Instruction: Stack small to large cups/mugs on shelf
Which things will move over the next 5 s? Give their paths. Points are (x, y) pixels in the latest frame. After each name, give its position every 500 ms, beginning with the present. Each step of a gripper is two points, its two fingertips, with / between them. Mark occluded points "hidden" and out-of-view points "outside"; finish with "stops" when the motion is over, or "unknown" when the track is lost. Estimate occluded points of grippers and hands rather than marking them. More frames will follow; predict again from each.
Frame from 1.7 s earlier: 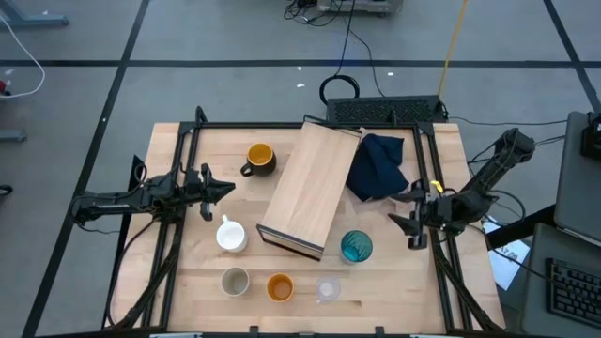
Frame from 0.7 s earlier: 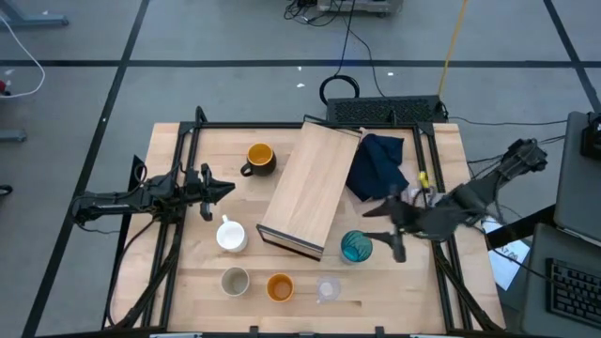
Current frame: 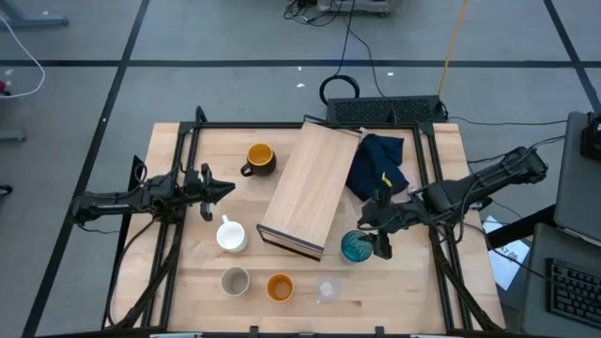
teal translucent cup: (356, 247) (357, 248) (357, 249) (356, 249) (357, 239) (359, 211) (345, 174) (331, 137) (319, 115) (317, 117) (319, 122)
robot's right gripper: (358, 239)/(358, 224) (356, 244)/(356, 230) (356, 242)/(356, 232) (355, 237)/(355, 237) (358, 223)/(358, 222) (372, 198)/(372, 198) (355, 152)/(355, 152) (338, 116)/(338, 116) (327, 98)/(327, 98) (325, 102)/(325, 102) (324, 110)/(324, 110)

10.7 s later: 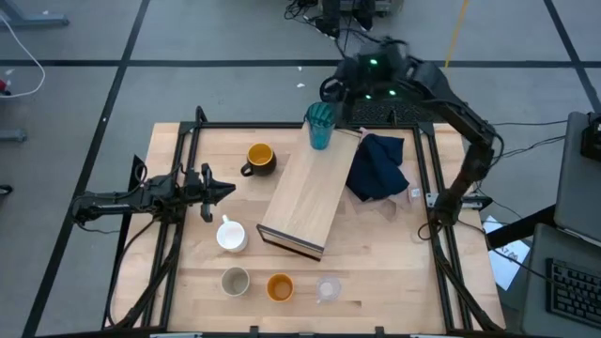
robot's left gripper: (235, 186)/(235, 188) (235, 186)/(235, 188) (235, 186)/(235, 188) (235, 186)/(235, 188) (234, 182)/(235, 185) (233, 176)/(233, 188) (235, 173)/(240, 185) (234, 171)/(243, 183) (234, 169)/(243, 181) stops
robot's right gripper: (323, 98)/(325, 93) (343, 140)/(343, 133) (366, 173)/(367, 166) (361, 185)/(362, 179) stops

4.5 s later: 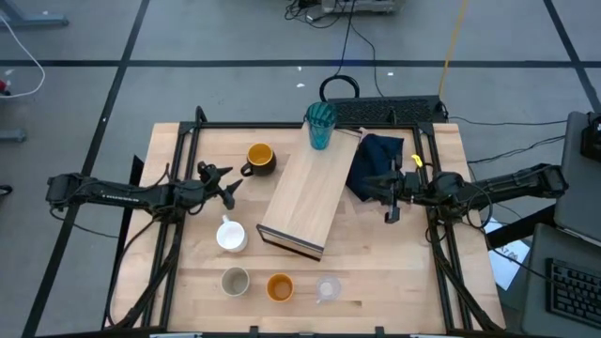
black mug with yellow interior: (260, 160) (260, 160) (260, 160) (260, 160) (260, 160) (260, 160) (261, 160) (261, 160) (259, 157) (231, 150) (235, 144)
robot's left gripper: (233, 168)/(243, 179) (232, 167)/(241, 177) (236, 165)/(245, 176) (240, 166)/(249, 177) (244, 169)/(252, 180) (245, 167)/(253, 179) (247, 170)/(250, 175) (248, 171)/(250, 175) (249, 167)/(251, 170) (248, 163)/(248, 165) (247, 164)/(248, 165)

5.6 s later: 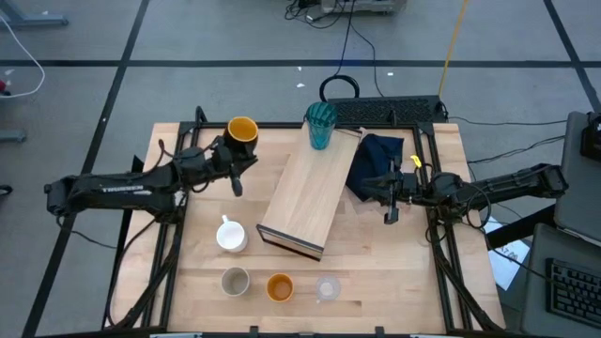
black mug with yellow interior: (240, 137) (253, 147) (255, 177) (255, 175) (271, 162) (283, 162) (284, 160) (292, 156) (295, 155) (295, 154) (299, 158)
robot's left gripper: (257, 156)/(257, 158) (262, 171)/(262, 173) (245, 205)/(244, 207) (246, 204)/(245, 206) (262, 187)/(261, 189) (269, 188)/(268, 190) (273, 183)/(272, 184) (285, 180)/(284, 181) (285, 179)/(284, 181) (287, 179)/(285, 181) (290, 183)/(289, 184)

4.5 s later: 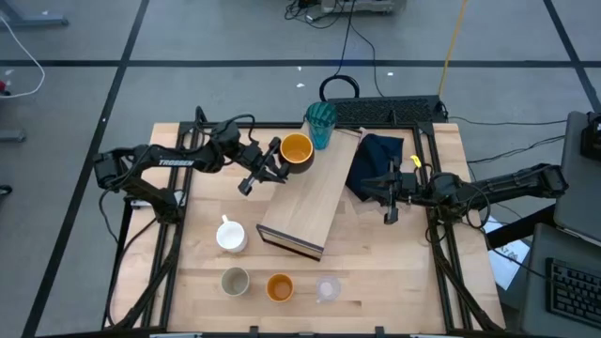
robot's left gripper: (287, 179)/(285, 181) (290, 183)/(289, 184) (296, 183)/(295, 185) (296, 179)/(295, 180) (297, 180)/(296, 182) (297, 183)/(296, 185) (297, 183)/(296, 185) (297, 183)/(296, 185) (299, 181)/(293, 189) (299, 179)/(293, 187) (291, 177)/(285, 185)

